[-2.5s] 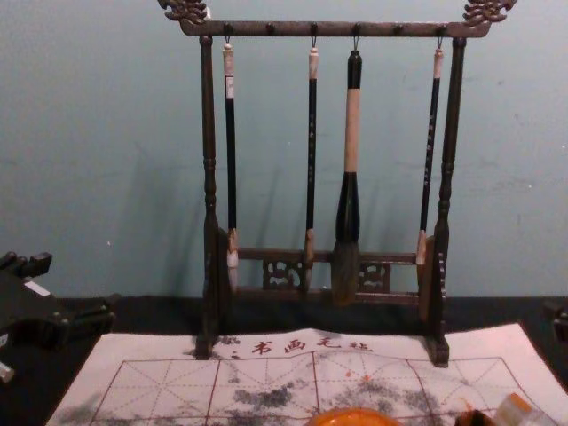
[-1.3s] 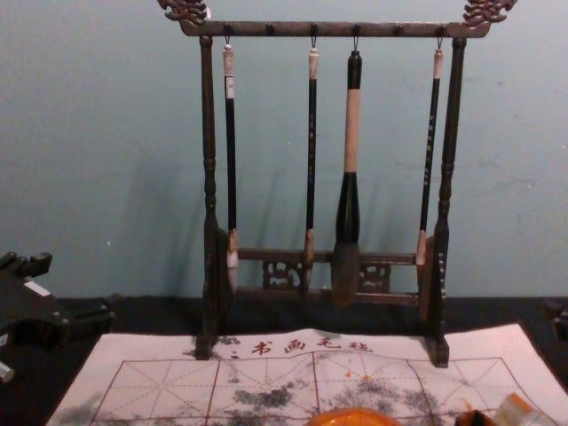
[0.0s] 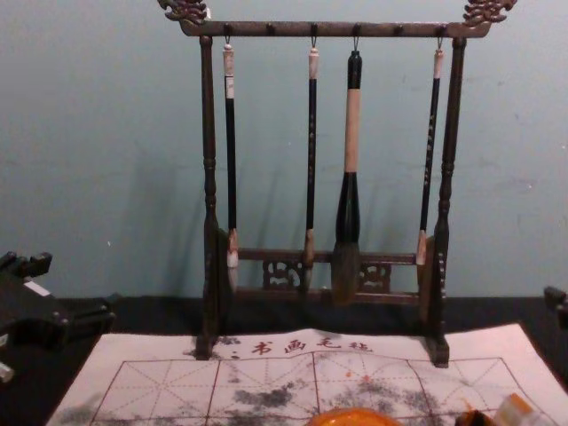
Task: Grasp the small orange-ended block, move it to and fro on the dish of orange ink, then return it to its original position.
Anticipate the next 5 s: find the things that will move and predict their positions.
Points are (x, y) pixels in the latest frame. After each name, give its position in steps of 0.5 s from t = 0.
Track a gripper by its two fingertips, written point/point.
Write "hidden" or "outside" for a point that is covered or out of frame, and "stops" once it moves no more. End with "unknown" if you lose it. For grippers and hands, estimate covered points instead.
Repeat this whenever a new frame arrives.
robot's right gripper: (553, 293)/outside (553, 291)/outside (538, 377)/outside (514, 424)/(563, 371) outside/(546, 380) outside/(537, 386) outside/(537, 387) outside/(534, 389) (502, 418)/(524, 398) (516, 412)/(521, 407) (516, 412)/(521, 407)

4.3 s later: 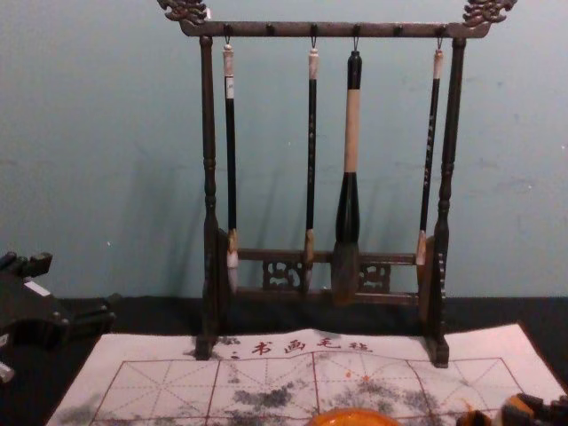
small orange-ended block: (509, 414) (509, 414) (507, 411) (502, 398) (492, 353) (450, 341) (404, 370) (366, 394) (365, 396) (364, 398) (368, 402)
robot's right gripper: (512, 413)/(521, 405) (516, 412)/(521, 407) (516, 405)/(521, 401) (518, 380)/(523, 376) (517, 324)/(521, 321) (461, 307)/(465, 303) (393, 348)/(396, 343) (369, 374)/(372, 368) (354, 389)/(357, 383) (356, 382)/(360, 376) (375, 376)/(379, 370)

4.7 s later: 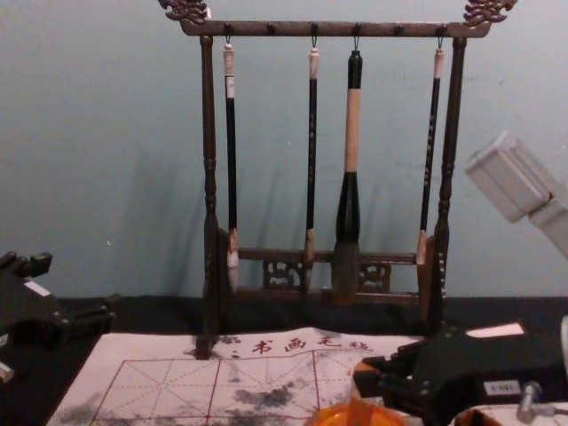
small orange-ended block: (363, 399) (372, 404) (380, 409) (372, 413) (358, 412) (357, 410) (366, 408) (375, 406) (363, 404) (350, 401) (356, 400)
dish of orange ink: (356, 417) (355, 418) (353, 418) (346, 422) stops
robot's right gripper: (364, 377)/(367, 371) (384, 377)/(388, 372) (390, 393)/(393, 387) (372, 403)/(375, 397) (354, 399)/(357, 392) (349, 385)/(352, 379) (371, 375)/(374, 370) (379, 383)/(383, 377) (359, 387)/(363, 381) (346, 376)/(350, 370) (354, 374)/(358, 368)

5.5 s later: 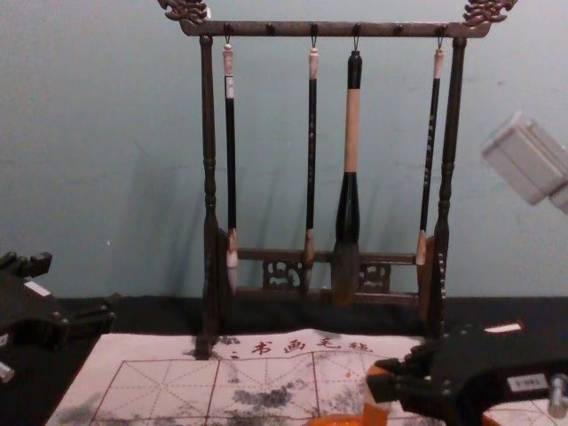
small orange-ended block: (377, 403) (366, 412) (340, 410) (356, 409) (372, 408) (362, 410) (342, 412) (353, 407) (364, 403) (408, 367) (472, 354)
robot's right gripper: (376, 380)/(379, 374) (363, 400)/(366, 393) (337, 396)/(341, 389) (350, 379)/(353, 374) (376, 390)/(379, 384) (356, 404)/(359, 398) (338, 404)/(341, 397) (352, 387)/(355, 381) (365, 386)/(368, 380) (406, 336)/(410, 331) (478, 326)/(482, 321)

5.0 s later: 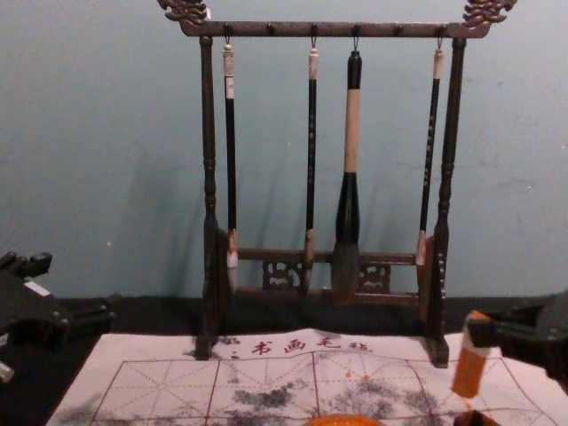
small orange-ended block: (472, 354) (498, 375) (496, 393) (495, 400) (494, 406) (493, 413) (504, 411) stops
robot's right gripper: (478, 326)/(482, 321) (503, 346)/(508, 341) (501, 367)/(505, 362) (497, 391)/(501, 386) (496, 405)/(500, 400) (496, 405)/(500, 400) (485, 412)/(501, 393) (474, 424)/(510, 382) (469, 400)/(515, 352) (518, 284)/outside (551, 371)/outside

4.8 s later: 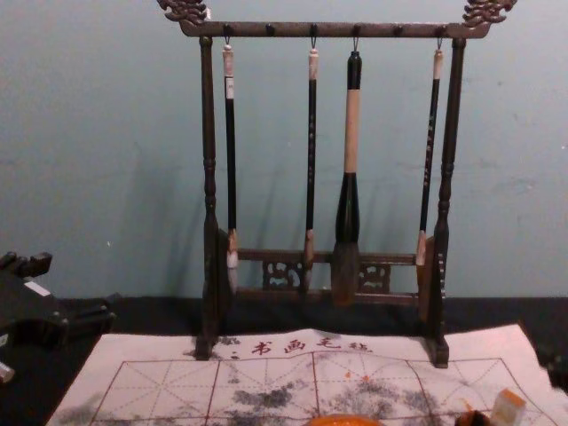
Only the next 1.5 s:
robot's right gripper: (545, 349)/outside (550, 369)/outside stops

